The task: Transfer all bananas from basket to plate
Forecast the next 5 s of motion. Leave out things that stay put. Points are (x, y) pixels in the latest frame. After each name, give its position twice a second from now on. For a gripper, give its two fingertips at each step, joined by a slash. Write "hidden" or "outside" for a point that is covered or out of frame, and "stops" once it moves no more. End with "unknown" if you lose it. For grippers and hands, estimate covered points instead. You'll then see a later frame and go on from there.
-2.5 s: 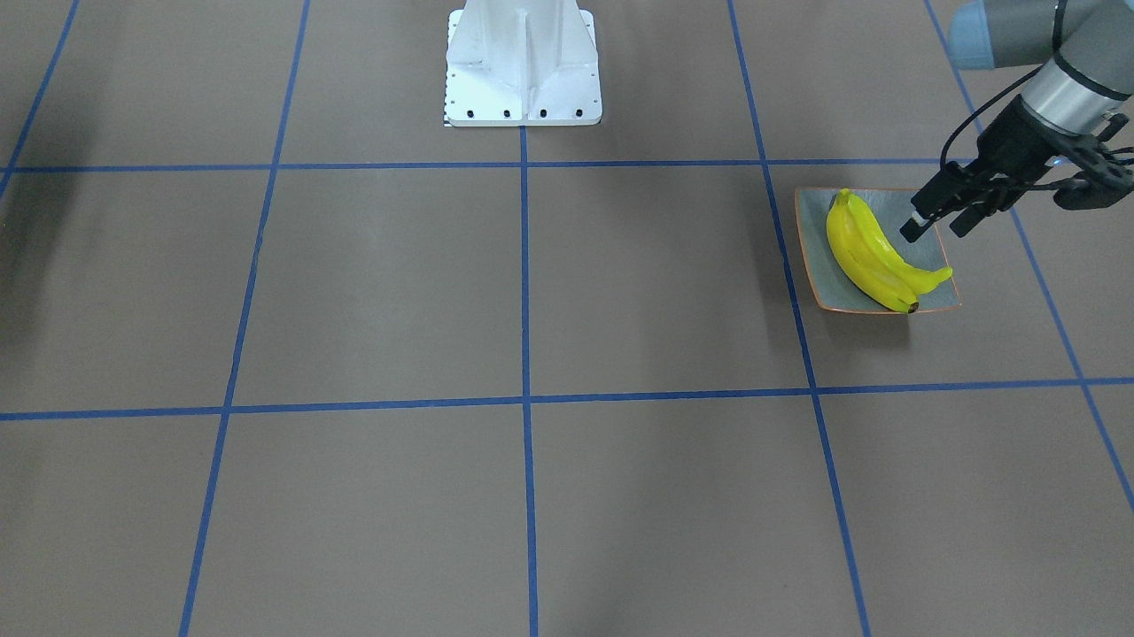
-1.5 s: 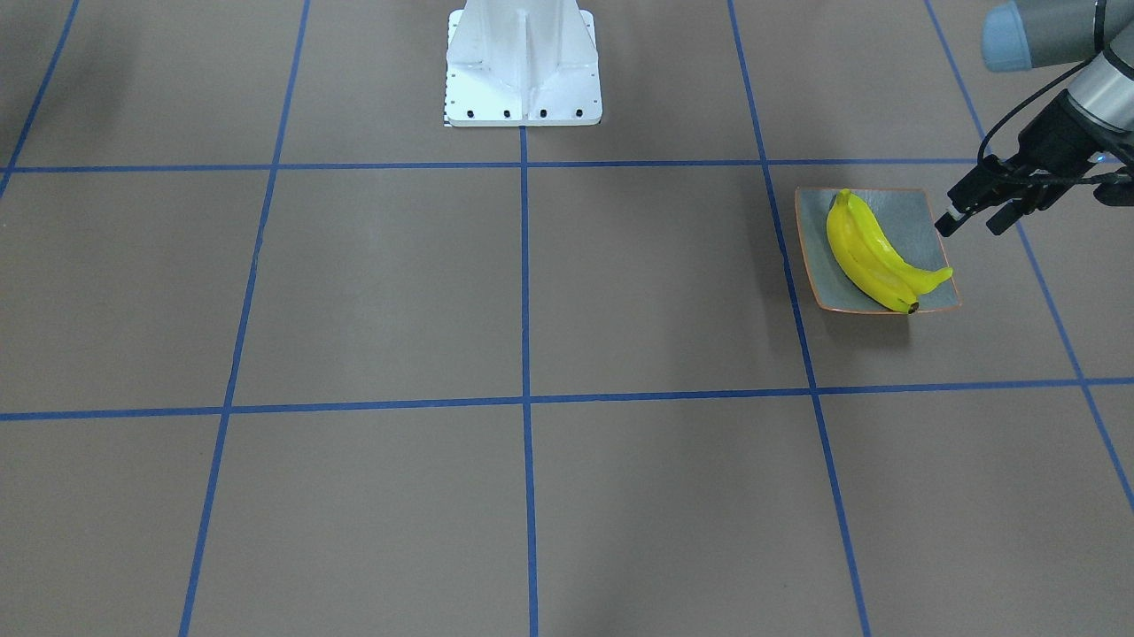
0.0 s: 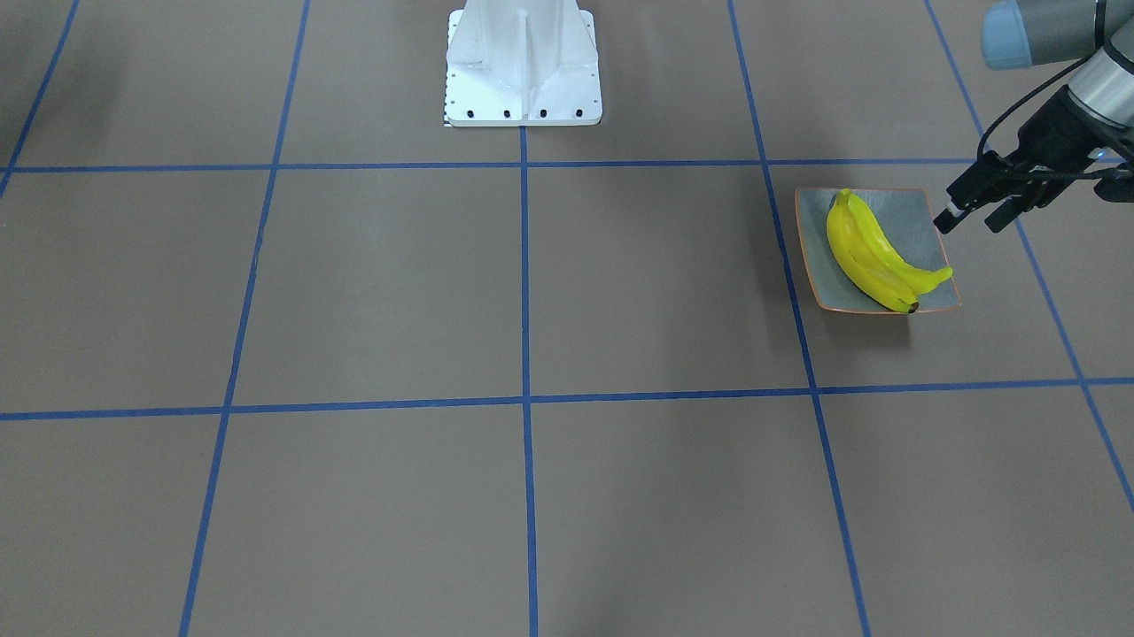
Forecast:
curved yellow banana: hidden hidden hidden hidden hidden hidden hidden (4, 278) (99, 286) (256, 299) (362, 286)
robot's left gripper: (987, 229)/(939, 229) (986, 228)/(938, 227) (984, 225)/(936, 224) (987, 218)/(940, 216) (989, 216)/(943, 213) (987, 219)/(941, 216) (958, 235)/(916, 235) (842, 265)/(798, 267) (697, 276)/(643, 277) (596, 274)/(534, 272) (528, 279)/(461, 276)
robot's right gripper: outside outside outside outside outside outside outside outside (168, 310)/(149, 313) (312, 277)/(291, 278) (390, 256)/(369, 254)

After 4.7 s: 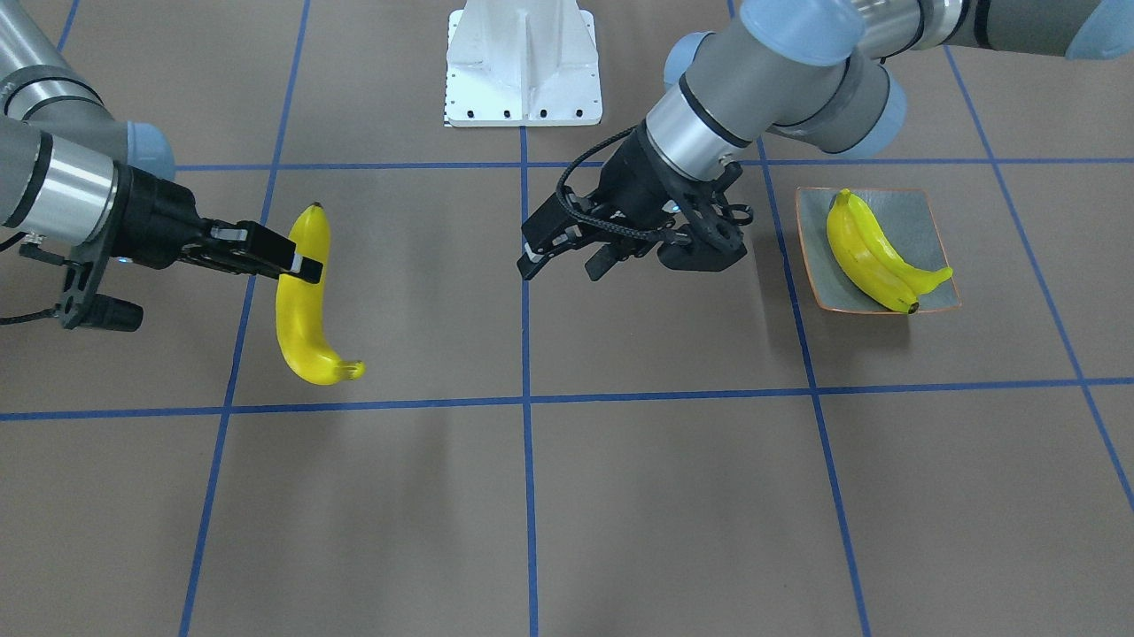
curved yellow banana: (305, 303) (387, 278) (417, 257) (433, 248) (446, 243) (450, 244) (448, 241) (513, 241) (622, 223) (718, 206) (775, 199)
robot's left gripper: (570, 276)/(506, 273) (515, 279)/(447, 276) (490, 296)/(423, 294) (483, 304)/(416, 304) (470, 307)/(410, 308) (450, 308)/(415, 309) (444, 306)/(413, 307) (480, 312)/(452, 314) (630, 281)/(609, 284) (736, 258)/(715, 264) (800, 253)/(775, 262)
robot's right gripper: (340, 269)/(319, 269) (406, 251)/(386, 248) (437, 230)/(416, 228) (449, 220)/(428, 219) (463, 216)/(443, 215) (466, 218)/(446, 217) (470, 209)/(442, 209) (419, 194)/(381, 200) (299, 239)/(270, 246) (165, 276)/(132, 286) (132, 302)/(96, 309)

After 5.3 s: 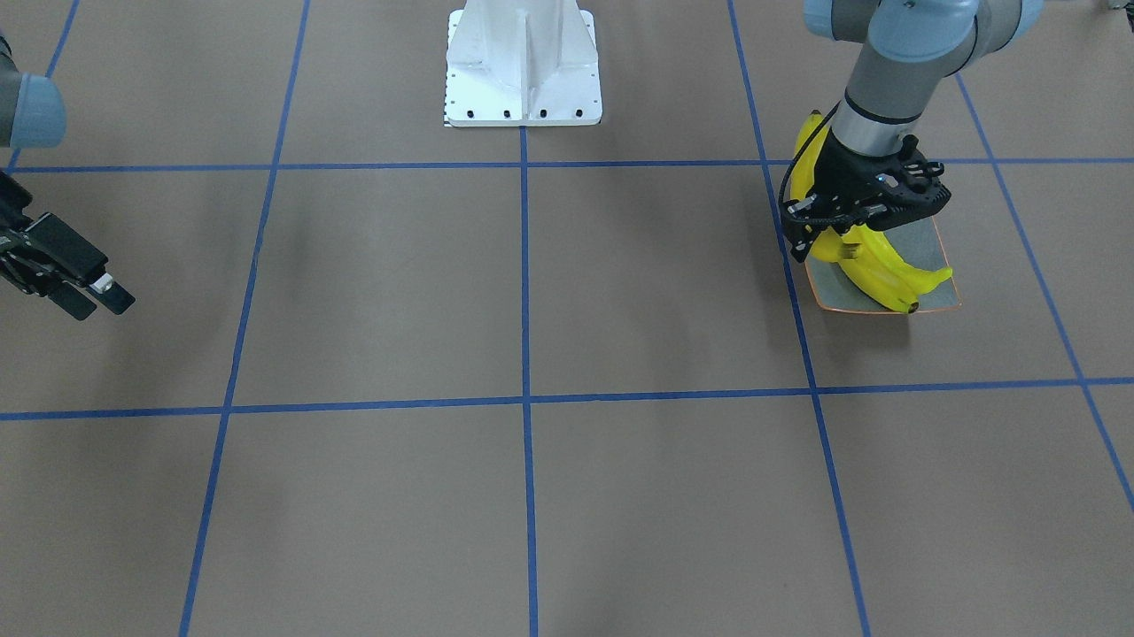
curved yellow banana: (813, 195) (831, 205) (849, 216) (859, 224) (868, 233) (875, 241) stops
robot's left gripper: (828, 251)/(802, 259) (839, 262)/(814, 271) (862, 273)/(837, 283) (868, 283)/(845, 294) (870, 287)/(847, 298) (875, 287)/(842, 303) (884, 269)/(832, 291) (905, 225)/(851, 241) (929, 217)/(874, 229) stops
robot's right gripper: (128, 310)/(92, 316) (129, 317)/(93, 321) (135, 316)/(98, 320) (147, 318)/(110, 322) (149, 317)/(112, 322) (152, 315)/(115, 320) (151, 310)/(114, 315) (122, 310)/(82, 314) outside outside outside

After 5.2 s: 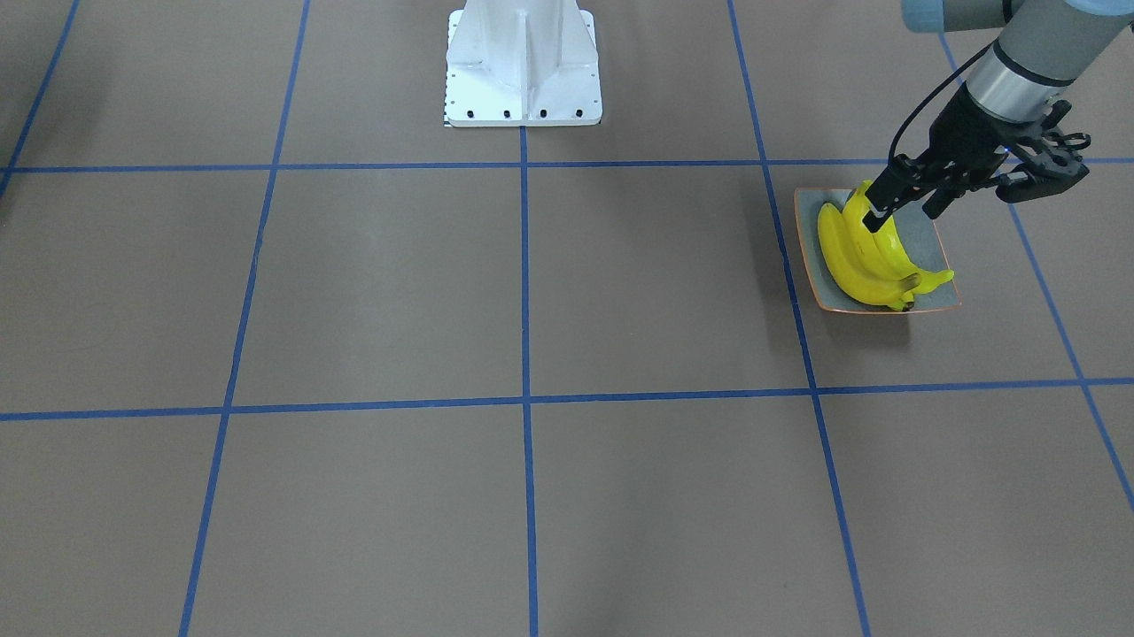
robot's left gripper: (924, 217)/(869, 228) (925, 215)/(870, 226) (923, 211)/(869, 223) (922, 211)/(868, 222) (914, 210)/(862, 222) (909, 210)/(857, 222) (904, 209)/(853, 221) (895, 207)/(844, 219) (877, 202)/(829, 215) (826, 213)/(777, 224) (772, 243)/(723, 247)

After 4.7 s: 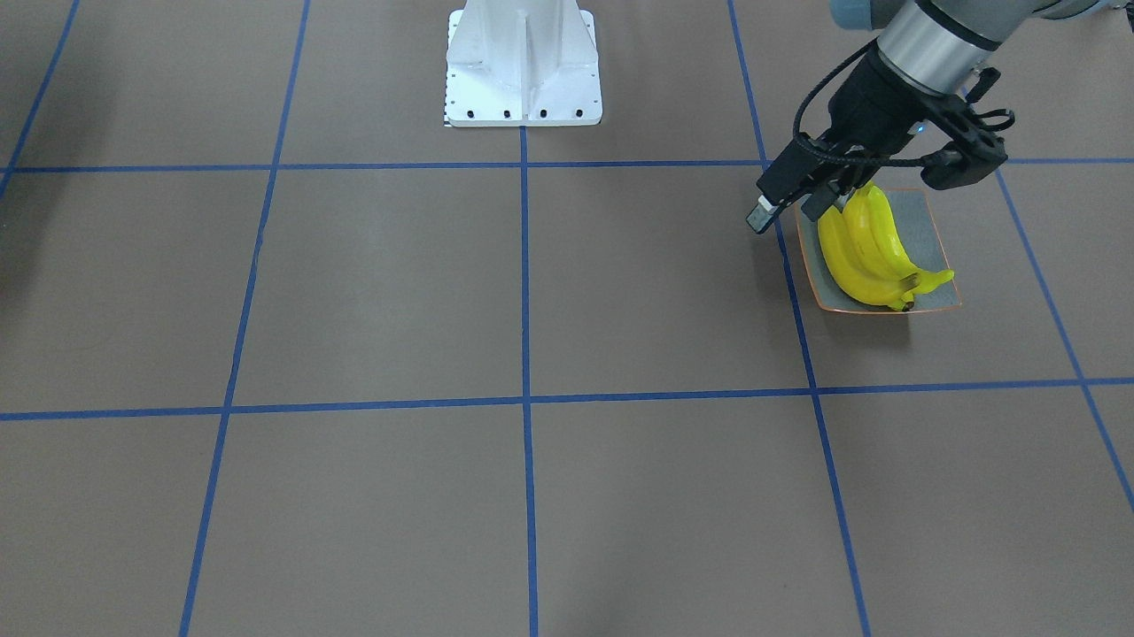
yellow banana: hidden hidden hidden hidden (262, 253) (329, 213) (397, 173) (410, 163) (421, 154) (434, 153) (438, 151)
robot's left gripper: (807, 218)/(757, 228) (755, 257)/(708, 260) (703, 282)/(651, 283) (622, 296)/(562, 288) (569, 305)/(510, 284) (518, 273)/(459, 239) (491, 249)/(437, 206) (479, 233)/(428, 186) (470, 225)/(419, 177) (458, 214)/(406, 166) (438, 203)/(394, 161)
robot's right gripper: outside outside (52, 276)/(24, 281) (180, 246)/(153, 255) (287, 179)/(264, 191) (351, 120)/(330, 134) (393, 101)/(372, 116) (398, 96)/(378, 112) (411, 81)/(391, 97) (423, 78)/(402, 95) (428, 76)/(408, 94)

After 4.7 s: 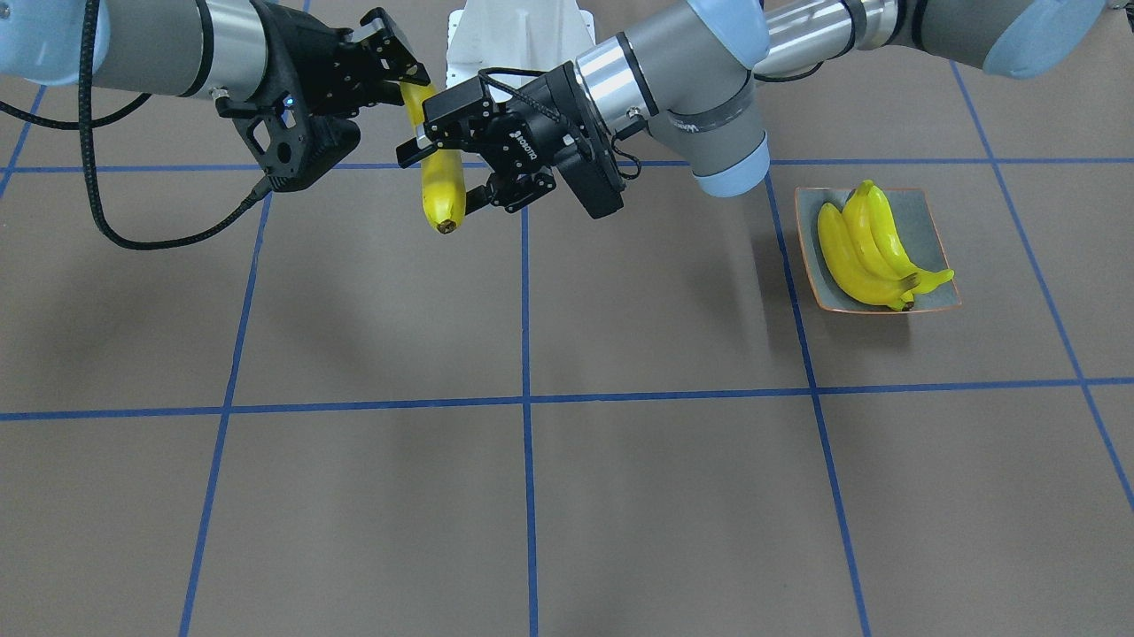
yellow banana: (438, 152) (438, 150) (438, 148) (465, 149) (552, 151) (693, 153) (842, 154) (883, 178) (922, 202) (940, 218) (939, 223)
robot's left gripper: (452, 210)/(401, 161) (431, 200)/(395, 167) (426, 197)/(401, 173) (436, 199)/(412, 176) (537, 206)/(518, 187) (696, 201)/(681, 184) (831, 196)/(818, 187) (908, 213)/(895, 210) (931, 230)/(917, 231) (937, 247)/(922, 248) (932, 251)/(917, 252)
robot's right gripper: (425, 79)/(405, 96) (428, 75)/(407, 93) (425, 73)/(405, 92) (397, 64)/(346, 119) (326, 135)/(267, 180) (263, 226)/(193, 251) (230, 272)/(156, 283) (230, 280)/(156, 288) stops

